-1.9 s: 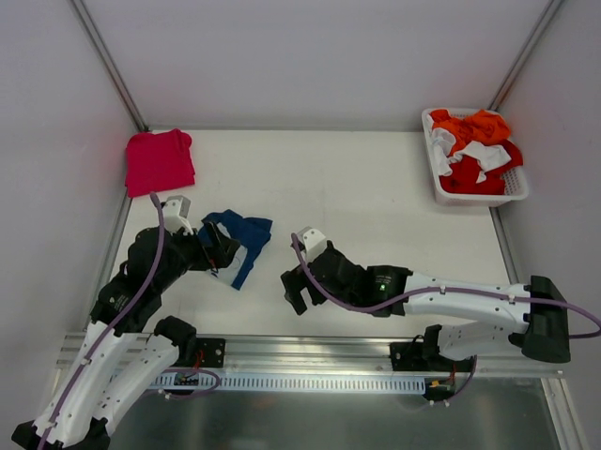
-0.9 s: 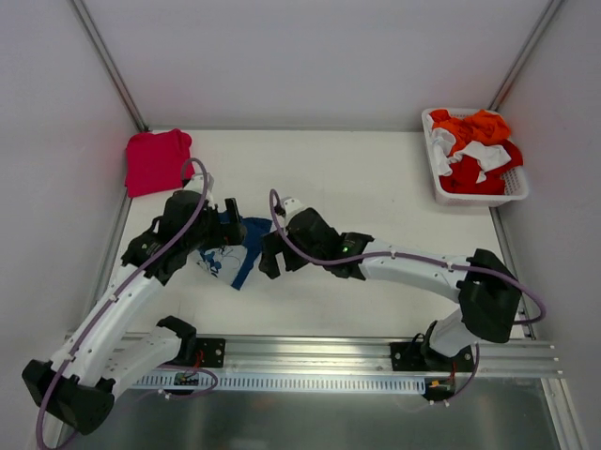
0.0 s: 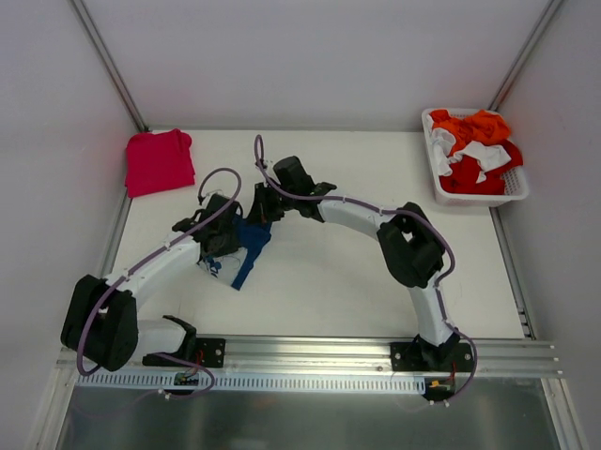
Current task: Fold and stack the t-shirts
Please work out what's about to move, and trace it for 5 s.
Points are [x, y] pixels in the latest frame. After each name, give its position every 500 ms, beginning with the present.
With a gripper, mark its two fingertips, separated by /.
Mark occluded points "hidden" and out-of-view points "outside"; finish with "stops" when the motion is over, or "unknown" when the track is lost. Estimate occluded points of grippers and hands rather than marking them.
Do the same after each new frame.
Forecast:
blue and white printed t-shirt: [232, 247] [232, 248] [232, 252] [229, 259] [229, 259] [229, 259] [229, 259] [229, 259] [229, 259] [229, 259] [234, 259]
robot's left gripper: [233, 248]/[234, 248] [234, 255]/[235, 254] [236, 256]/[237, 255] [232, 263]/[233, 263] [216, 243]/[247, 235] [196, 258]/[229, 249] [184, 259]/[218, 249] [190, 250]/[222, 244] [186, 251]/[217, 248] [182, 258]/[213, 255] [192, 256]/[224, 252]
robot's right gripper: [246, 223]/[246, 223] [254, 240]/[254, 240] [266, 250]/[266, 250] [268, 241]/[268, 241] [272, 260]/[295, 252] [260, 283]/[284, 275] [242, 278]/[264, 272] [243, 276]/[265, 272] [243, 274]/[264, 270] [249, 280]/[270, 276] [244, 274]/[265, 272]

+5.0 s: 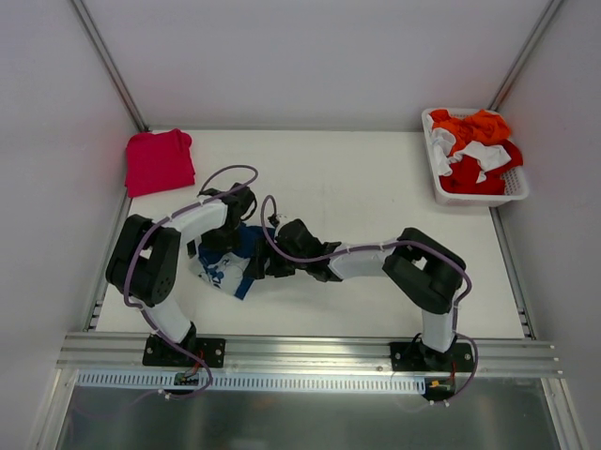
blue and white printed t-shirt: [232, 259] [259, 264] [269, 267] stops
robot's left gripper: [192, 256]/[223, 252] [220, 265]/[252, 260] [247, 273]/[281, 269] [238, 278]/[271, 277] [228, 275]/[262, 274] [230, 255]/[267, 253] [230, 231]/[262, 239] [232, 241]/[246, 229] [226, 244]/[242, 233] [225, 266]/[247, 255] [220, 276]/[246, 265]
robot's right gripper: [243, 274]/[264, 272] [265, 266]/[287, 265] [285, 267]/[309, 263] [301, 277]/[328, 273] [292, 289]/[319, 284] [290, 282]/[318, 274] [339, 249]/[370, 242] [325, 266]/[356, 257] [299, 269]/[327, 264] [284, 266]/[311, 264] [281, 268]/[307, 267]

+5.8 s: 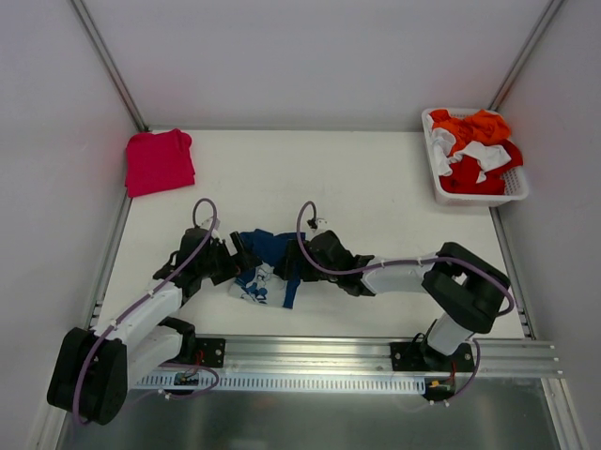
blue and white printed t-shirt: [269, 267] [269, 267] [270, 268] [270, 268] [265, 253] [251, 225] [238, 215] [227, 215] [218, 220] [214, 223] [213, 223]
robot's left gripper: [239, 272]/[261, 261] [246, 271]/[267, 260] [254, 269]/[264, 264] [257, 270]/[259, 269] [258, 258]/[259, 257] [244, 211]/[246, 210] [231, 220]/[232, 220] [211, 220]/[212, 220] [204, 226]/[205, 225] [186, 229]/[213, 211] [196, 226]/[226, 212]
robot's right gripper: [274, 271]/[299, 271] [269, 270]/[293, 271] [266, 272]/[289, 272] [289, 279]/[293, 279] [282, 272]/[283, 272] [259, 210]/[260, 210] [246, 210]/[246, 210] [233, 213]/[234, 213] [227, 218]/[228, 218] [221, 224]/[241, 221] [233, 233]/[256, 223]

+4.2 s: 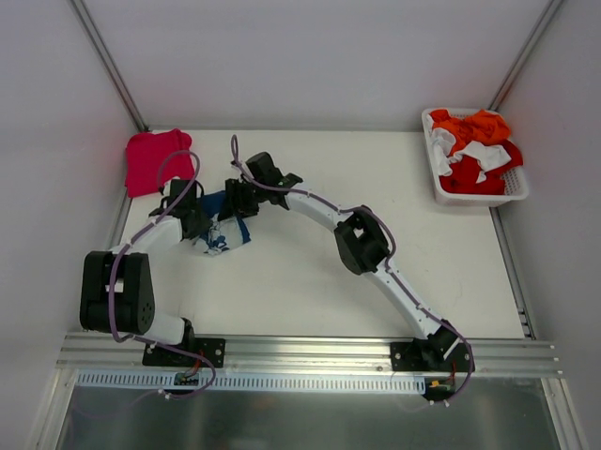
robot's left gripper: [200, 230]/[208, 225] [186, 220]/[213, 202] [195, 227]/[225, 213] [195, 228]/[226, 215] [198, 163]/[230, 150] [187, 158]/[218, 146] [173, 216]/[202, 197] [170, 250]/[197, 229] [177, 253]/[202, 232] [188, 251]/[209, 228] [197, 242]/[215, 218]
robot's right gripper: [219, 220]/[230, 220] [226, 228]/[247, 223] [234, 236]/[256, 226] [236, 240]/[259, 228] [238, 170]/[264, 159] [274, 156]/[293, 165] [251, 198]/[273, 204] [260, 218]/[283, 221] [259, 218]/[281, 220] [264, 212]/[286, 215] [256, 211]/[275, 220]

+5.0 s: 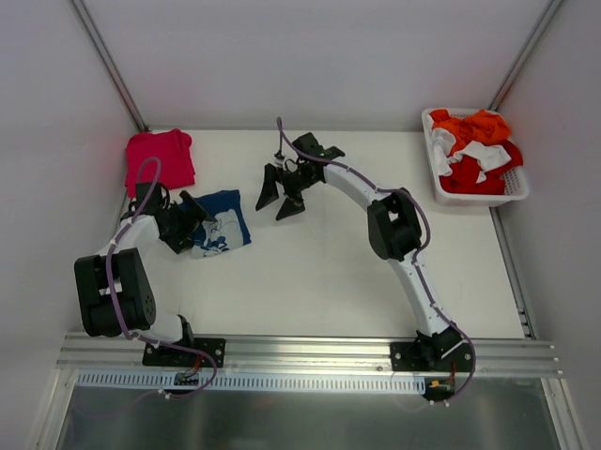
robot's left gripper: [196, 242]/[215, 218] [195, 244]/[214, 220] [181, 261]/[205, 238] [188, 261]/[210, 238] [191, 251]/[212, 228] [185, 228]/[205, 206] [142, 166]/[160, 148] [165, 160]/[166, 160] [163, 163]/[164, 162] [171, 199]/[171, 199] [170, 176]/[170, 176]
robot's right gripper: [257, 210]/[277, 219] [236, 235]/[257, 242] [230, 234]/[250, 240] [219, 240]/[240, 245] [225, 246]/[236, 248] [229, 242]/[250, 245] [291, 180]/[291, 180] [307, 185]/[307, 185] [329, 175]/[329, 175] stops

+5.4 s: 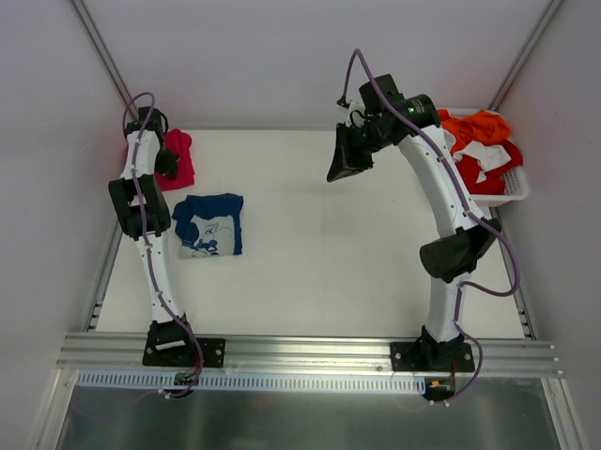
folded crimson t-shirt: [160, 162] [157, 163] [155, 177] [153, 192] stops
robot's left gripper: [174, 178]/[174, 177] [169, 181]/[169, 181] [169, 197]/[169, 196] [169, 211]/[169, 210] [157, 192]/[185, 172] [164, 232]/[195, 217] [166, 253]/[197, 238] [183, 265]/[212, 248] [177, 259]/[204, 240] [183, 246]/[207, 227] [190, 241]/[212, 222]
robot's right gripper: [330, 179]/[330, 179] [329, 177]/[329, 177] [326, 177]/[326, 177] [325, 185]/[325, 185] [302, 185]/[324, 190] [290, 202]/[309, 210] [276, 204]/[293, 213] [264, 215]/[281, 224] [258, 224]/[276, 231] [255, 229]/[272, 236] [249, 223]/[265, 230]

